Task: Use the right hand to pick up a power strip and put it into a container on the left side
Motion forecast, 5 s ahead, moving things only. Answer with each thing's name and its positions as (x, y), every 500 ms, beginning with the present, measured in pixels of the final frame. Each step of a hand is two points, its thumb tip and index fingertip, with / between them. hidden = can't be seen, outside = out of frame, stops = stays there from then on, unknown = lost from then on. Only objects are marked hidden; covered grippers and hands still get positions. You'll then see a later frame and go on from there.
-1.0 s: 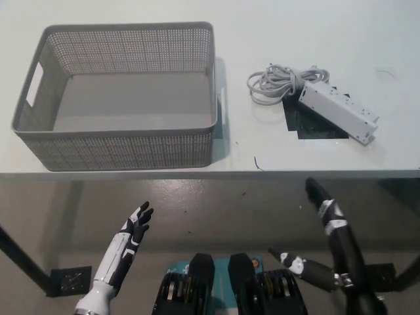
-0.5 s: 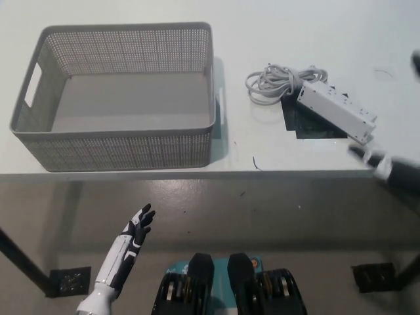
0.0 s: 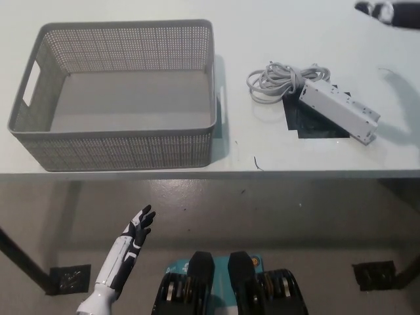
white power strip with coiled cord: (316, 101) (316, 101) (316, 101) (316, 101) (316, 101) (315, 101) (311, 103) (311, 102) (324, 82) (325, 67) (270, 75)
left robot hand: (149, 230)/(150, 206) (150, 231)/(150, 207) (149, 228)/(150, 205) (147, 231)/(152, 203) (146, 233)/(151, 203) (147, 236)/(152, 206) (148, 234)/(154, 204) (151, 229)/(156, 198) (153, 230)/(158, 199) (159, 230)/(162, 201) (160, 232)/(163, 202)
right robot hand: (356, 6)/(404, 0) (323, 31)/(348, 0) (315, 62)/(326, 9) (322, 91)/(324, 37) (324, 110)/(324, 58) (317, 133)/(319, 83) (313, 131)/(322, 88) (316, 121)/(330, 90) (323, 96)/(344, 81) (323, 64)/(339, 73) (277, 69)/(270, 68)

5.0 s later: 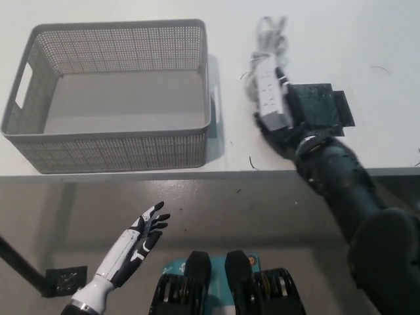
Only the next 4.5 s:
white power strip with coiled cord: (270, 75) (247, 45) (248, 5) (144, 8) (135, 91) (133, 106) stops
left robot hand: (160, 232)/(163, 202) (162, 236)/(166, 205) (165, 238)/(169, 207) (165, 240)/(169, 207) (166, 238)/(171, 207) (169, 236)/(175, 203) (171, 237)/(177, 204) (170, 238)/(176, 206) (168, 243)/(173, 214) (167, 243)/(171, 217)
right robot hand: (277, 69)/(270, 68) (254, 35)/(241, 41) (267, 0)/(243, 0) (160, 0)/(136, 0) (131, 96)/(152, 87) (119, 75)/(148, 31) outside outside (290, 110)/(316, 40) (267, 213)/(303, 144)

